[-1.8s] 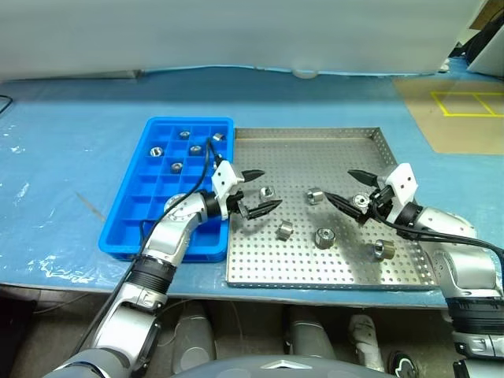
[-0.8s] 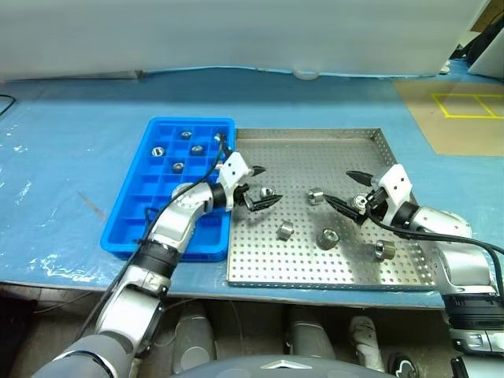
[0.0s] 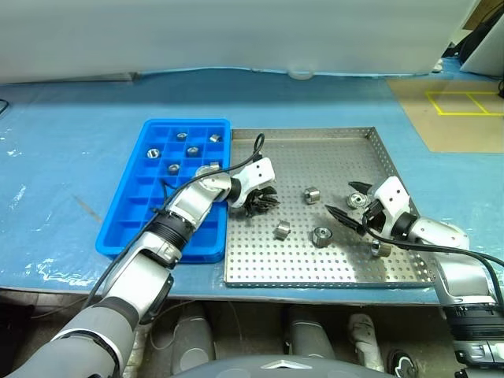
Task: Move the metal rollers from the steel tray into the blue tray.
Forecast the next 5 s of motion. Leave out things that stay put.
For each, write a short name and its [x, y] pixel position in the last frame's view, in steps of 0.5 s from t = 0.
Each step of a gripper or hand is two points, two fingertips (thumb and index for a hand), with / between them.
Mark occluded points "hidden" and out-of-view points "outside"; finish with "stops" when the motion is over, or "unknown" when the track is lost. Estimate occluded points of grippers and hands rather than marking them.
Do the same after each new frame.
metal roller: [263, 198] [257, 183] hidden hidden hidden hidden [144, 184] [143, 185] [148, 182] [160, 175] [169, 174]
metal roller: [312, 195] [315, 196] [321, 198] hidden hidden [299, 146] [282, 139] [281, 139] [274, 156] [256, 197] [259, 206]
metal roller: [282, 230] [284, 230] [296, 233] [305, 236] [304, 236] [294, 233] [283, 230] [279, 210] [248, 179] [178, 175] [147, 200]
metal roller: [321, 237] [326, 239] [338, 245] [346, 250] [346, 249] [335, 243] [325, 238] [324, 237] [328, 240] [336, 244] [345, 248]
metal roller: [357, 201] [355, 199] hidden hidden hidden [372, 209] [357, 202] [356, 201] [357, 201] hidden hidden
metal roller: [381, 248] [384, 249] [390, 254] hidden hidden [395, 259] [383, 249] [381, 248] [382, 248] hidden hidden
left gripper: [276, 191]/[280, 203] [239, 149]/[248, 156] [175, 121]/[188, 121] [148, 141]/[166, 139] [181, 140]/[207, 145] [258, 160]/[273, 178] [287, 205]/[293, 228] [281, 200]/[286, 217] [244, 172]/[257, 181] [170, 172]/[188, 174] [138, 198]/[157, 197]
right gripper: [348, 183]/[325, 206] [330, 173]/[309, 197] [301, 166]/[285, 191] [290, 165]/[276, 190] [302, 159]/[286, 183] [337, 148]/[314, 166] [362, 159]/[334, 175] [362, 159]/[334, 175] [336, 153]/[312, 172] [294, 151]/[277, 174] [278, 154]/[264, 177]
human hand: outside outside outside outside outside outside outside [389, 147]/[367, 137] [292, 144]/[274, 138] [269, 165]/[261, 159] outside

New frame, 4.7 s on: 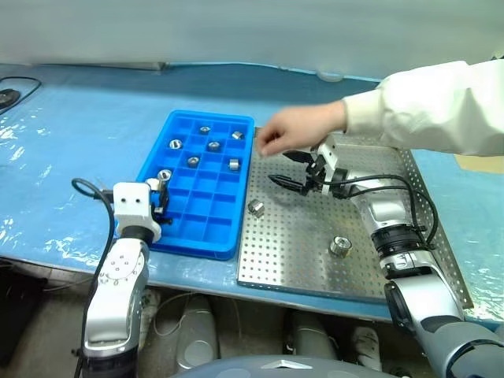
metal roller: [165, 176] [172, 172] [172, 172] hidden hidden hidden [142, 185] [145, 183] [149, 181] hidden [160, 176]
metal roller: [256, 208] [261, 206] [261, 206] [258, 206] [247, 206] [247, 206] [238, 204] [237, 162] [237, 120] [179, 167] [175, 195]
metal roller: [153, 185] [143, 209] hidden hidden hidden hidden hidden hidden [128, 235] hidden hidden
metal roller: [340, 246] [348, 250] [347, 250] [345, 248] [332, 241] [333, 241] [321, 236] [325, 238] [329, 240] [335, 243] [337, 244]
metal roller: hidden hidden hidden hidden [391, 254] [391, 255] [379, 246] [383, 250] [387, 254] hidden hidden
left gripper: [144, 184]/[164, 182] [134, 208]/[152, 206] [140, 183]/[176, 182] [223, 157]/[242, 180] [267, 161]/[268, 187] [257, 190]/[246, 213] [246, 202]/[237, 218] [240, 156]/[243, 168] [235, 110]/[249, 117] [171, 161]/[187, 162] [161, 185]/[188, 186]
right gripper: [282, 153]/[268, 176] [276, 154]/[262, 178] [278, 160]/[265, 183] [290, 165]/[275, 188] [324, 169]/[303, 189] [330, 176]/[309, 195] [334, 174]/[310, 190] [321, 169]/[298, 187] [307, 165]/[287, 183] [289, 165]/[272, 185] [286, 164]/[271, 185]

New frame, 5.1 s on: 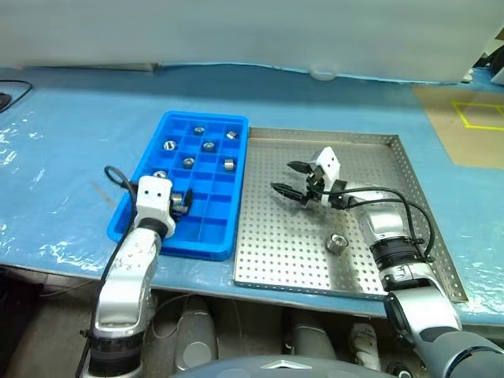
metal roller: [160, 176] [154, 180] [144, 183] hidden [173, 170] [188, 165] [182, 168] [154, 178] [140, 185] [144, 182] [177, 168]
metal roller: [176, 199] hidden hidden [175, 199] [189, 195] [203, 190] [205, 189] hidden [160, 206] hidden [193, 193]
metal roller: hidden hidden [124, 238] hidden [150, 221] [164, 212] [159, 215] [133, 228] [121, 239] [124, 236] [154, 218]
metal roller: [337, 244] [334, 242] [309, 219] [266, 173] [225, 161] [219, 173] [228, 179] hidden hidden hidden [216, 180]
metal roller: hidden [368, 207] [358, 201] hidden [388, 217] [404, 227] [396, 222] [365, 204] [353, 196] [277, 154] [218, 186]
metal roller: hidden [398, 262] hidden hidden [409, 271] [421, 282] [415, 275] [387, 252] [376, 243] [380, 248] [412, 272]
left gripper: [161, 187]/[191, 189] [230, 148]/[252, 164] [227, 145]/[249, 160] [178, 145]/[206, 153] [134, 155]/[167, 160] [134, 155]/[167, 159] [188, 140]/[215, 151] [245, 144]/[267, 161] [256, 143]/[276, 161] [196, 135]/[221, 146] [132, 149]/[164, 154]
right gripper: [287, 164]/[271, 184] [315, 183]/[299, 204] [306, 203]/[294, 221] [260, 164]/[252, 177] [220, 155]/[212, 167] [220, 161]/[210, 176] [267, 147]/[253, 164] [331, 161]/[312, 172] [350, 189]/[337, 194] [275, 147]/[265, 156] [211, 179]/[206, 192]

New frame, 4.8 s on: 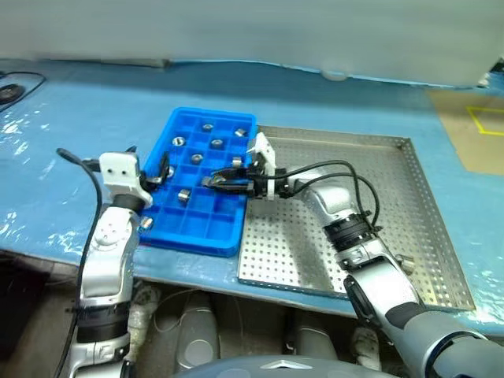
metal roller: [168, 171] [191, 164] [201, 162] [176, 169] [154, 179] [141, 185] [143, 184] [145, 183] [148, 182] [157, 178] [165, 172]
metal roller: [184, 195] [206, 188] [215, 186] hidden hidden [162, 206] [162, 206] hidden hidden hidden hidden
metal roller: [146, 223] [167, 211] [176, 206] [153, 217] [134, 231] [123, 239] [124, 238] [127, 237] [129, 235] hidden hidden
metal roller: [207, 182] [229, 178] [238, 176] hidden hidden [185, 189] hidden hidden hidden hidden hidden
metal roller: [219, 180] [217, 196] [220, 213] [201, 223] hidden hidden hidden hidden [182, 236] [188, 232] [192, 227]
metal roller: [404, 264] [423, 283] [431, 291] [408, 269] [390, 252] [380, 243] [374, 238] [337, 215] [300, 192] [260, 180] [232, 170]
left gripper: [135, 146]/[166, 151] [127, 154]/[160, 157] [137, 158]/[169, 161] [210, 146]/[236, 157] [250, 155]/[272, 169] [267, 164]/[287, 180] [262, 162]/[283, 177] [234, 149]/[258, 161] [207, 136]/[233, 144] [176, 139]/[203, 145] [150, 151]/[180, 156]
right gripper: [212, 172]/[205, 185] [210, 189]/[207, 202] [210, 196]/[210, 216] [277, 178]/[265, 199] [337, 200]/[318, 217] [371, 219]/[350, 233] [364, 223]/[348, 235] [328, 204]/[315, 216] [291, 185]/[283, 196] [252, 174]/[246, 186] [225, 165]/[219, 177]
human hand: outside outside outside outside outside [192, 182]/[176, 179] [201, 188]/[192, 190] [261, 185]/[252, 183] [321, 182]/[311, 176] [370, 175]/[354, 171] outside

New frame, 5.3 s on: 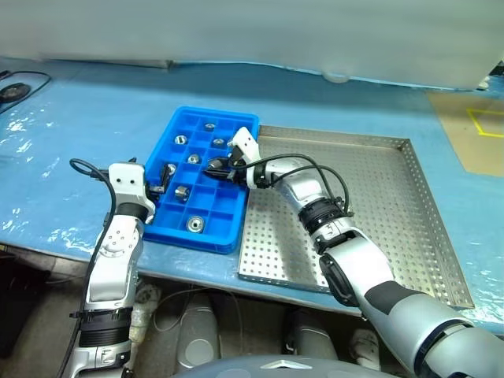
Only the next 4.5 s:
metal roller: [169, 169] [182, 165] hidden [159, 174] [157, 175] hidden hidden [179, 167] [169, 170] [150, 178]
metal roller: [182, 192] [193, 189] [191, 191] [172, 195] [171, 196] hidden hidden [191, 191] hidden [165, 199]
metal roller: [146, 218] [158, 213] hidden [137, 224] [135, 225] hidden hidden hidden hidden [130, 228]
metal roller: hidden [357, 211] hidden [331, 201] [317, 192] [243, 165] [230, 176] [234, 189] [225, 199] hidden
metal roller: [195, 224] [205, 222] [204, 222] [189, 228] [188, 229] [189, 228] [197, 224] [203, 222] [196, 224] hidden
metal roller: [216, 165] [216, 168] [219, 175] hidden hidden [202, 177] [212, 176] [219, 175] [211, 176] [193, 180]
left gripper: [135, 158]/[166, 163] [142, 155]/[173, 159] [190, 145]/[216, 154] [234, 152]/[256, 165] [227, 154]/[250, 166] [185, 151]/[210, 160] [173, 154]/[199, 164] [169, 156]/[195, 165] [213, 146]/[236, 158] [250, 154]/[269, 170]
right gripper: [209, 160]/[202, 171] [221, 155]/[210, 169] [265, 145]/[250, 164] [327, 172]/[308, 187] [313, 186]/[304, 195] [240, 158]/[232, 172] [226, 169]/[219, 185] [229, 182]/[225, 198] [269, 158]/[257, 177] [313, 160]/[293, 173]

